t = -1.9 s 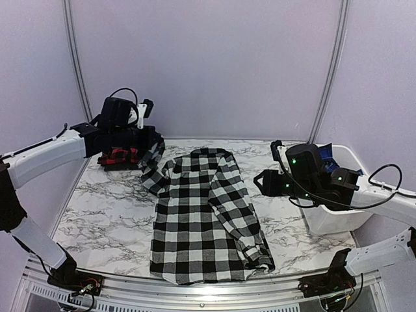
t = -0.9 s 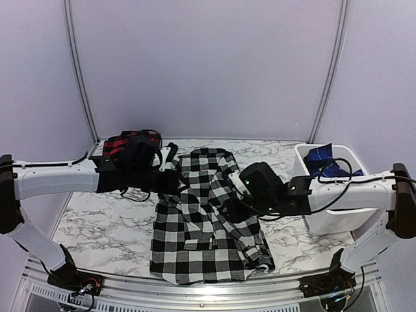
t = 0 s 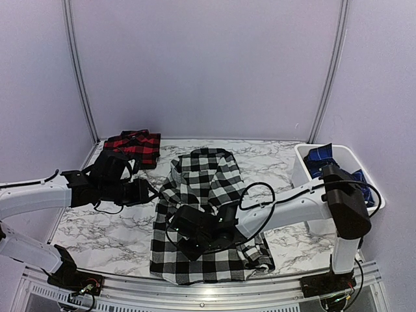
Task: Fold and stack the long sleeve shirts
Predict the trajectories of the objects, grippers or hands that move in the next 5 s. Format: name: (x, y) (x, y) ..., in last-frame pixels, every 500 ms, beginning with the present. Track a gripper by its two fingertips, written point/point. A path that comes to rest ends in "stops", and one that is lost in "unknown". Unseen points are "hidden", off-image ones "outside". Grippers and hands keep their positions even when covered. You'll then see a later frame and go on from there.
black and white plaid shirt: (206, 222) (206, 222) (206, 222) (206, 221) (207, 217) (208, 213) (215, 209) (221, 207) (222, 207) (222, 208) (222, 211)
robot's left gripper: (148, 196)/(157, 194) (146, 202)/(156, 200) (141, 223)/(150, 220) (142, 251)/(151, 248) (145, 268)/(153, 266) (160, 264)/(160, 264) (182, 255)/(182, 255) (205, 260)/(205, 260) (211, 261)/(211, 261) (221, 262)/(221, 262) (221, 262)/(228, 264)
robot's right gripper: (181, 250)/(192, 240) (189, 244)/(197, 238) (193, 237)/(193, 237) (205, 176)/(205, 176) (212, 130)/(212, 130) (211, 115)/(211, 115) (234, 100)/(234, 100) (253, 97)/(253, 97) (251, 102)/(251, 102) (250, 96)/(250, 96) (243, 103)/(243, 103)

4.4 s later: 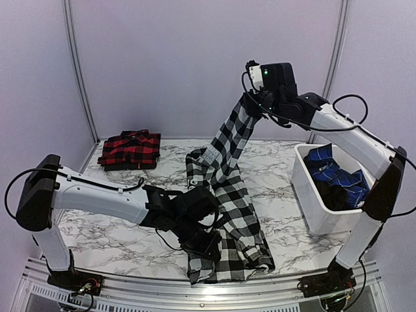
black and white plaid shirt: (222, 207) (222, 210) (223, 213) (221, 210) (220, 210) (219, 210) (219, 211) (220, 213) (220, 217) (221, 220) (221, 220)
robot's left gripper: (219, 260)/(219, 260) (222, 263)/(227, 264) (209, 220)/(216, 219) (173, 171)/(178, 168) (181, 164)/(186, 161) (182, 169)/(187, 166) (184, 165)/(188, 163) (186, 166)/(186, 166) (184, 165)/(184, 165) stops
robot's right gripper: (251, 97)/(251, 97) (245, 101)/(245, 101) (229, 121)/(229, 121) (215, 106)/(215, 106) (210, 102)/(210, 102) (203, 96)/(203, 96) (202, 99)/(202, 99) (205, 117)/(205, 117) (208, 155)/(208, 155) (209, 227)/(209, 227) (205, 238)/(205, 238)

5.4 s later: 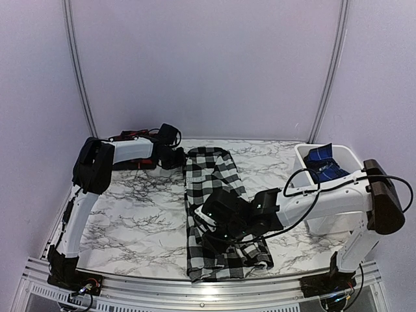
black and white plaid shirt: (221, 220) (221, 220) (221, 220) (221, 220) (221, 220) (221, 220) (220, 219) (217, 215) (212, 210) (208, 205) (206, 203)
robot's left gripper: (180, 165)/(184, 163) (177, 157)/(184, 154) (185, 167)/(186, 167) (195, 211)/(195, 211) (194, 216)/(194, 216) (207, 223)/(207, 223) (203, 237)/(203, 237) (195, 225)/(195, 225) (185, 216)/(185, 216) (193, 205)/(193, 205) (192, 217)/(192, 217)
robot's right gripper: (203, 246)/(207, 242) (202, 210)/(217, 203) (207, 172)/(216, 171) (211, 183)/(217, 183) (212, 183)/(219, 183) (214, 172)/(221, 172) (214, 188)/(220, 188) (210, 183)/(215, 184) (208, 173)/(214, 174) (213, 189)/(218, 190) (220, 222)/(225, 223)

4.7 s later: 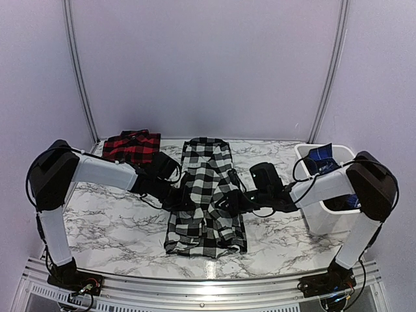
black and white plaid shirt: (206, 203) (206, 203) (206, 203) (206, 203) (206, 203) (206, 203) (206, 203) (206, 203) (207, 204) (205, 207) (203, 194)
robot's left gripper: (195, 209)/(195, 209) (191, 217)/(191, 217) (181, 234)/(183, 234) (179, 242)/(180, 242) (167, 230)/(173, 229) (162, 233)/(171, 231) (168, 232)/(177, 230) (172, 236)/(179, 234) (176, 239)/(178, 239) (177, 244)/(177, 244) (182, 222)/(182, 222)
robot's right gripper: (215, 206)/(221, 207) (220, 225)/(225, 226) (215, 231)/(221, 230) (219, 240)/(225, 239) (237, 233)/(244, 233) (244, 236)/(253, 238) (241, 236)/(249, 239) (240, 236)/(247, 239) (240, 237)/(244, 239) (240, 239)/(240, 239) (232, 211)/(232, 211)

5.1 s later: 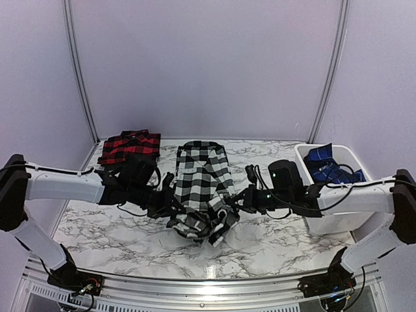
black and white plaid shirt: (203, 192) (203, 180) (199, 192) (196, 198) (195, 194) (195, 194) (195, 194) (195, 194) (196, 194) (198, 192) (199, 191)
robot's left gripper: (184, 212)/(184, 212) (186, 190)/(186, 190) (178, 211)/(178, 211) (171, 207)/(171, 207) (170, 204)/(171, 203) (158, 199)/(169, 190) (157, 204)/(166, 200) (165, 222)/(171, 221) (171, 187)/(174, 185) (167, 175)/(176, 169) (160, 184)/(167, 179)
robot's right gripper: (230, 202)/(230, 202) (225, 184)/(225, 184) (227, 207)/(227, 207) (222, 199)/(222, 199) (225, 196)/(225, 196) (219, 178)/(228, 181) (214, 185)/(221, 185) (199, 204)/(202, 204) (202, 199)/(207, 198) (205, 189)/(215, 188) (211, 170)/(224, 169)

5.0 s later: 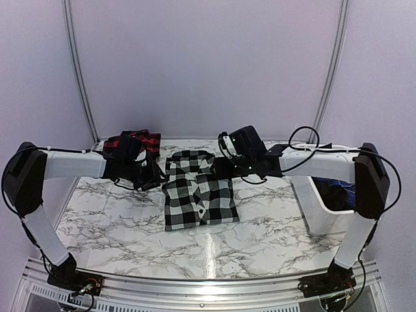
robot's left gripper: (160, 184)/(167, 179) (162, 189)/(170, 185) (173, 176)/(173, 176) (172, 183)/(172, 183) (172, 183)/(172, 183) (173, 179)/(173, 179) (171, 178)/(172, 178) (169, 174)/(171, 173) (165, 175)/(169, 173) (152, 203)/(158, 201) (163, 217)/(169, 214)
robot's right gripper: (211, 170)/(224, 169) (221, 181)/(233, 177) (225, 175)/(231, 174) (220, 180)/(234, 176) (217, 167)/(227, 165) (200, 189)/(214, 184) (204, 174)/(216, 170) (196, 185)/(207, 182) (191, 174)/(207, 170) (195, 205)/(211, 200) (207, 181)/(220, 179)

